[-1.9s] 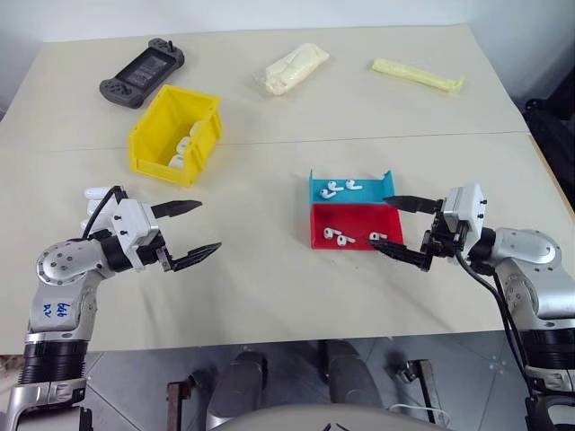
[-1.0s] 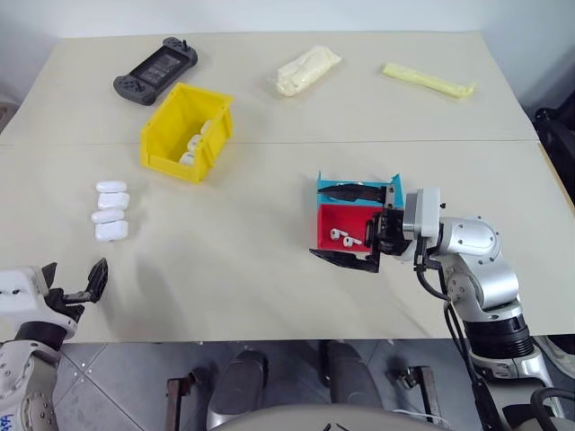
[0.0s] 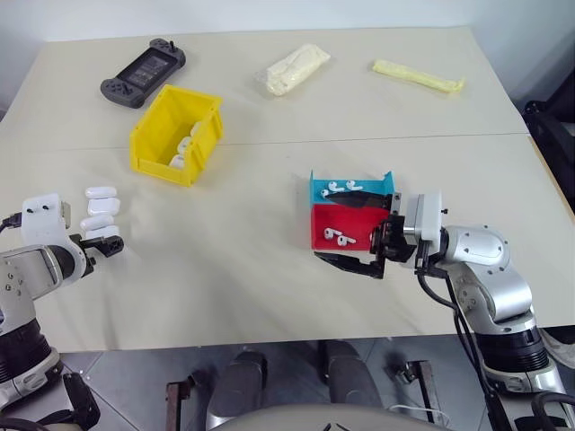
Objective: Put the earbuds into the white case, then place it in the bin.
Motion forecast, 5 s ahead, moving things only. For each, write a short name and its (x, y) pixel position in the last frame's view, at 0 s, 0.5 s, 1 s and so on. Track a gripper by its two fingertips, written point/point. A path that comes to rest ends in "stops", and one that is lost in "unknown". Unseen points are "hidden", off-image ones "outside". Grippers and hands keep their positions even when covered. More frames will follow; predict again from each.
white earbud charging case: (100, 230) (103, 229) (101, 234) (99, 239) (103, 237) (107, 234) (131, 219) (209, 188) (321, 217) (337, 232) (331, 232)
white earbud: (354, 186) (355, 186) (354, 186) (353, 186) (356, 187) (358, 187) (357, 187) hidden (358, 187) (360, 187) (369, 188)
left gripper: (74, 239)/(121, 242) (79, 230)/(125, 233) (81, 236)/(121, 238) (83, 242)/(118, 243) (87, 240)/(122, 241) (92, 238)/(125, 239) (116, 225)/(150, 226) (199, 187)/(232, 209) (314, 205)/(335, 248) (329, 212)/(349, 265) (323, 215)/(343, 263)
right gripper: (324, 197)/(314, 253) (325, 198)/(313, 253) (323, 196)/(311, 252) (321, 195)/(309, 251) (320, 195)/(306, 251) (318, 193)/(303, 248) (319, 192)/(305, 247) (366, 191)/(349, 244) (451, 216)/(423, 260) (439, 218)/(420, 267) (386, 223)/(375, 266)

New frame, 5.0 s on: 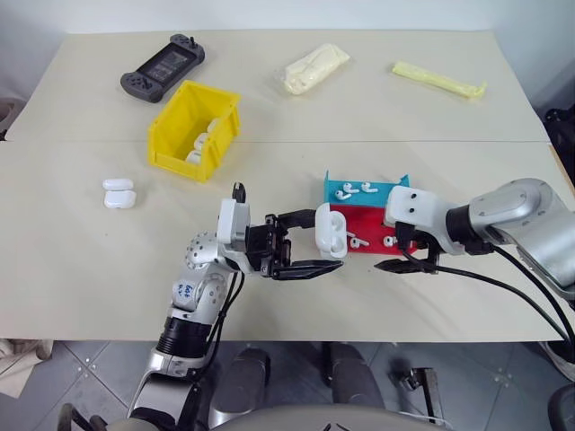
white earbud charging case: (331, 232) (333, 232) (330, 231) (330, 229) (331, 230) (331, 231) (332, 224) (333, 215) (338, 215) (336, 216) (334, 224)
white earbud: (392, 241) (389, 240) (389, 240) (387, 239) (385, 239) (389, 213) (378, 182) (358, 171) (350, 190) (348, 192) (341, 205)
left gripper: (323, 215)/(343, 263) (326, 214)/(345, 262) (324, 214)/(343, 261) (323, 212)/(342, 260) (324, 212)/(344, 261) (324, 214)/(344, 262) (324, 210)/(345, 256) (324, 205)/(348, 246) (329, 207)/(351, 247) (327, 207)/(349, 247) (326, 214)/(346, 255)
right gripper: (386, 223)/(375, 266) (391, 226)/(384, 255) (391, 229)/(388, 249) (389, 232)/(388, 246) (387, 235)/(387, 243) (389, 207)/(385, 219) (377, 175)/(369, 188) (358, 163)/(349, 177) (352, 181)/(343, 195) (349, 184)/(341, 198) (342, 195)/(334, 209)

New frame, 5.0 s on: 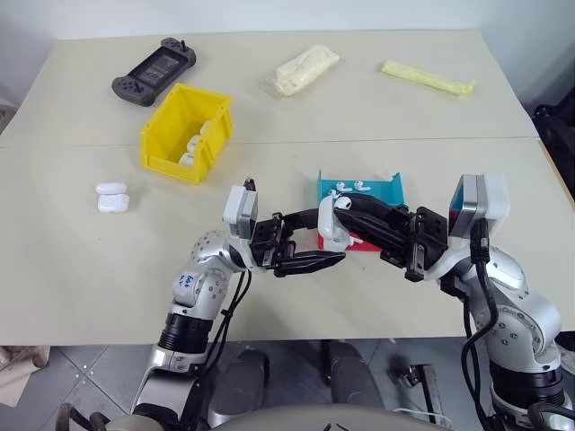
white earbud charging case: (334, 224) (338, 219) (337, 207) (302, 222) (320, 224) (316, 220) (292, 218) (287, 219) (287, 219) (291, 217) (293, 215)
white earbud: (341, 205) (346, 209) (344, 198) (306, 213) (323, 214) (319, 210) (295, 209) (289, 209) (290, 209) (293, 207) (296, 205)
white earbud: (361, 186) (361, 186) (366, 187) (360, 186) (364, 187) (356, 183) (349, 182) (348, 182) (348, 182) hidden hidden
left gripper: (326, 214)/(346, 255) (329, 208)/(349, 250) (328, 196)/(352, 238) (296, 209)/(315, 250) (312, 211)/(335, 251) (307, 208)/(331, 247) (283, 208)/(308, 243) (278, 210)/(303, 243) (278, 210)/(303, 243) (282, 208)/(307, 242) (284, 205)/(309, 240)
right gripper: (342, 195)/(334, 209) (341, 193)/(333, 224) (364, 202)/(350, 251) (466, 208)/(446, 252) (376, 154)/(367, 194) (362, 158)/(354, 187) (352, 165)/(347, 189) (347, 173)/(344, 187) (348, 176)/(344, 187) (352, 176)/(347, 188) (356, 175)/(350, 191)

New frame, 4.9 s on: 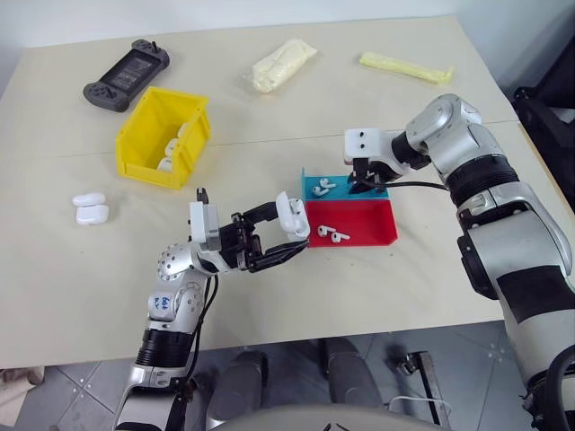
white earbud charging case: (293, 215) (293, 215) (293, 214) (293, 213) (292, 212) (293, 211) (300, 212) (313, 207) (322, 200) (326, 198) (310, 204)
white earbud: (296, 206) (295, 204) (295, 203) (295, 202) (294, 201) (295, 201) (303, 202) (317, 198) (325, 191) (329, 189) (314, 195)
white earbud: hidden hidden hidden (364, 183) (363, 183) (364, 171) (380, 173) (391, 196) (369, 177) (343, 189) (320, 202)
left gripper: (284, 206)/(309, 241) (284, 205)/(309, 239) (283, 204)/(309, 238) (283, 203)/(309, 237) (283, 202)/(309, 236) (284, 201)/(310, 235) (292, 201)/(317, 236) (305, 197)/(328, 234) (314, 191)/(337, 227) (318, 188)/(341, 225) (303, 193)/(323, 229)
right gripper: (355, 175)/(349, 191) (359, 176)/(354, 190) (363, 176)/(359, 189) (366, 177)/(364, 189) (363, 179)/(362, 189) (360, 168)/(360, 178) (373, 169)/(373, 181) (390, 187)/(387, 201) (371, 166)/(366, 178) (346, 180)/(343, 190) (360, 193)/(357, 205)

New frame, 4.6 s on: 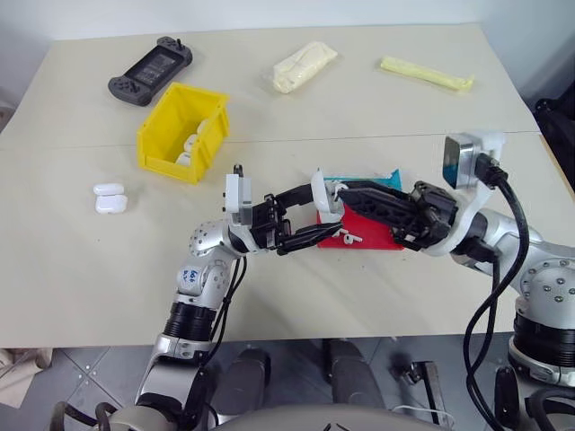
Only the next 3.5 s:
white earbud charging case: (327, 198) (306, 205) (285, 213) (286, 221) (301, 225) (300, 219) (219, 202) (175, 124)
white earbud: (330, 189) (310, 197) (289, 206) (284, 214) hidden hidden hidden hidden
white earbud: (338, 191) (316, 205) (294, 219) (287, 229) hidden hidden hidden hidden
left gripper: (319, 188)/(342, 224) (299, 195)/(318, 230) (280, 202)/(294, 236) (281, 209)/(293, 243) (298, 211)/(308, 245) (295, 205)/(307, 237) (209, 199)/(235, 213) (163, 126)/(194, 133)
right gripper: (341, 183)/(338, 193) (365, 196)/(362, 208) (390, 209)/(386, 223) (372, 213)/(372, 219) (319, 213)/(319, 218) (343, 221)/(343, 227) (380, 200)/(363, 241) (392, 185)/(367, 232)

